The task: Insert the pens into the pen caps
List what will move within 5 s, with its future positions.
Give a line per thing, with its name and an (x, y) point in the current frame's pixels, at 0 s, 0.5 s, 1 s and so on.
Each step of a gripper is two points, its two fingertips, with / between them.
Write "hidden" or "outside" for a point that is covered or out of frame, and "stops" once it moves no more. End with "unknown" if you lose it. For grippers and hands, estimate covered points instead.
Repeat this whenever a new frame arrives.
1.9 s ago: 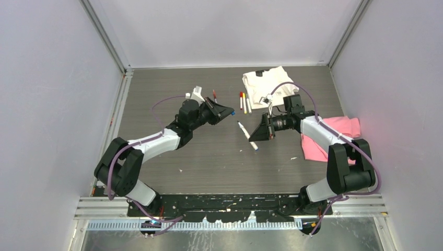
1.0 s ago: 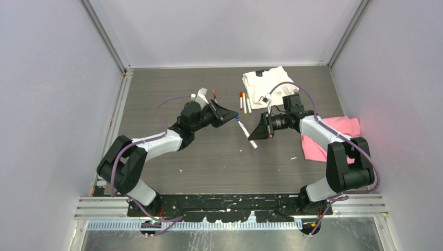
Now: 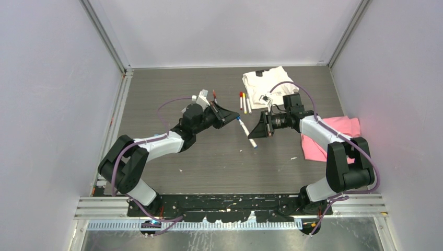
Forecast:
white marker pen: (248, 134) (247, 134) (247, 134) (247, 131) (246, 129) (246, 129) (247, 128) (247, 125) (247, 119) (247, 111) (248, 102)
dark blue pen cap: (238, 117) (239, 118) (239, 119) (239, 117) (238, 115) (238, 114) (239, 114) (239, 110) (239, 104) (240, 94) (241, 84)
robot's left gripper: (238, 116)/(238, 115) (238, 119)/(239, 119) (239, 118)/(240, 118) (241, 126)/(245, 123) (237, 130)/(243, 126) (240, 127)/(245, 124) (246, 124)/(247, 123) (245, 119)/(247, 119) (247, 115)/(248, 115) (238, 115)/(244, 115) (211, 103)/(225, 106)
robot's right gripper: (248, 137)/(249, 136) (248, 136)/(248, 135) (247, 136)/(248, 135) (247, 134)/(248, 133) (247, 133)/(247, 132) (246, 132)/(247, 132) (247, 132)/(247, 131) (244, 132)/(246, 131) (241, 133)/(242, 132) (241, 132)/(241, 131) (241, 121)/(240, 120)

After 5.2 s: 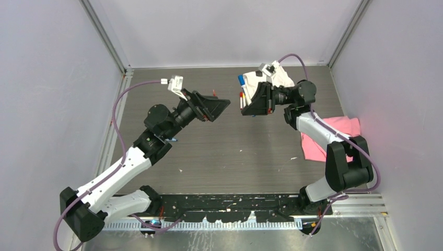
white marker pen: (248, 98) (248, 95) (247, 97) (247, 98) (255, 83) (253, 87) (250, 75) (246, 61) (242, 67) (237, 103) (238, 104)
dark blue pen cap: (242, 80) (241, 76) (240, 78) (240, 80) (240, 79) (241, 74) (241, 60) (241, 45) (238, 51) (233, 92) (235, 93)
robot's left gripper: (218, 97)/(229, 100) (232, 74)/(240, 75) (239, 73)/(245, 73) (244, 75)/(245, 75) (240, 79)/(242, 79) (245, 68)/(246, 68) (233, 94)/(243, 97) (196, 93)/(209, 98) (180, 121)/(197, 121) (178, 125)/(195, 123) (178, 129)/(193, 126)
robot's right gripper: (242, 113)/(241, 112) (241, 112)/(239, 110) (241, 113)/(239, 112) (241, 114)/(239, 113) (250, 92)/(249, 90) (246, 97)/(245, 95) (239, 99)/(238, 98) (233, 57)/(232, 57) (241, 88)/(245, 88) (235, 112)/(238, 111) (236, 112)/(241, 112)

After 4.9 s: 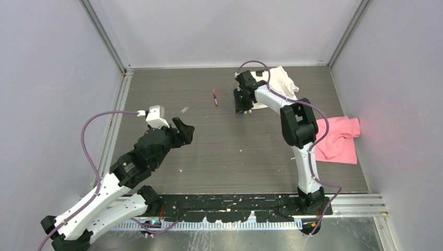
light blue highlighter: hidden hidden hidden hidden (166, 139) (167, 139) (168, 139) (187, 136) (206, 132) (225, 128) (231, 131)
robot's left gripper: (178, 129)/(193, 126) (182, 130)/(196, 127) (184, 132)/(199, 128) (171, 133)/(179, 127) (166, 145)/(171, 138) (165, 142)/(170, 135) (165, 143)/(170, 138) (167, 142)/(171, 138) (202, 125)/(206, 123) (224, 131)/(227, 132) (227, 133)/(231, 136)
robot's right gripper: (236, 112)/(240, 112) (237, 112)/(242, 111) (240, 102)/(249, 100) (246, 124)/(251, 121) (252, 124)/(257, 122) (253, 123)/(257, 121) (254, 123)/(258, 121) (254, 123)/(258, 122) (249, 126)/(252, 125) (248, 120)/(252, 119) (236, 121)/(241, 123)

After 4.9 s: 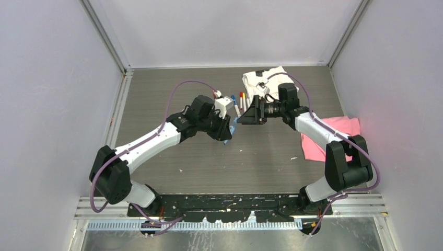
light blue highlighter: (230, 131) (232, 129) (233, 130) (233, 130) (233, 129) (233, 127) (232, 130) (237, 129) (240, 131) stops
robot's left gripper: (227, 134)/(231, 136) (228, 133)/(231, 136) (227, 135)/(231, 138) (227, 135)/(230, 139) (226, 134)/(230, 137) (215, 129)/(226, 137) (214, 140)/(221, 145) (219, 136)/(227, 149) (235, 132)/(239, 144) (242, 138)/(242, 140) (242, 139)/(243, 141)

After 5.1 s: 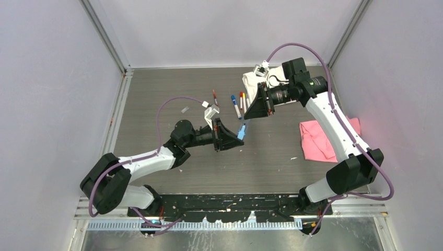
light blue highlighter: (242, 131) (243, 132) (239, 134) (238, 128) (237, 125) (237, 126) (239, 129) (240, 140) (244, 142) stops
robot's left gripper: (243, 140)/(243, 141) (243, 139)/(243, 140) (238, 129)/(240, 133) (226, 129)/(229, 133) (230, 136)/(233, 137) (233, 133)/(235, 134) (236, 133)/(236, 133) (234, 125)/(235, 125) (225, 131)/(228, 134) (237, 161)/(238, 162) (246, 148)/(249, 153)
robot's right gripper: (244, 117)/(245, 115) (243, 125)/(243, 123) (240, 123)/(241, 123) (240, 117)/(241, 117) (239, 115)/(240, 115) (239, 115)/(240, 116) (240, 115)/(240, 115) (235, 133)/(235, 133) (241, 132)/(241, 131) stops

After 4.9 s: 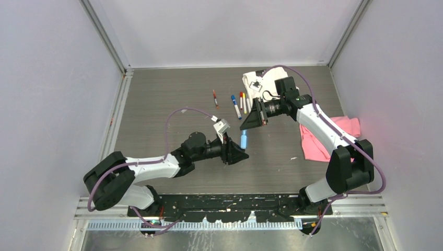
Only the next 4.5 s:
light blue highlighter: (244, 140) (244, 139) (242, 143) (240, 146) (247, 136) (256, 124) (258, 119) stops
robot's left gripper: (245, 150)/(249, 155) (246, 143)/(248, 145) (246, 148)/(246, 149) (240, 142)/(241, 144) (213, 127)/(222, 134) (194, 132)/(208, 136) (194, 131)/(209, 134) (198, 115)/(211, 113) (205, 104)/(212, 101) (210, 103)/(218, 101)
robot's right gripper: (240, 128)/(240, 128) (240, 129)/(240, 129) (239, 136)/(239, 135) (235, 137)/(235, 135) (246, 125)/(247, 125) (256, 116)/(259, 117) (259, 108)/(264, 108) (273, 99)/(278, 100) (273, 114)/(278, 114) (275, 112)/(279, 113)

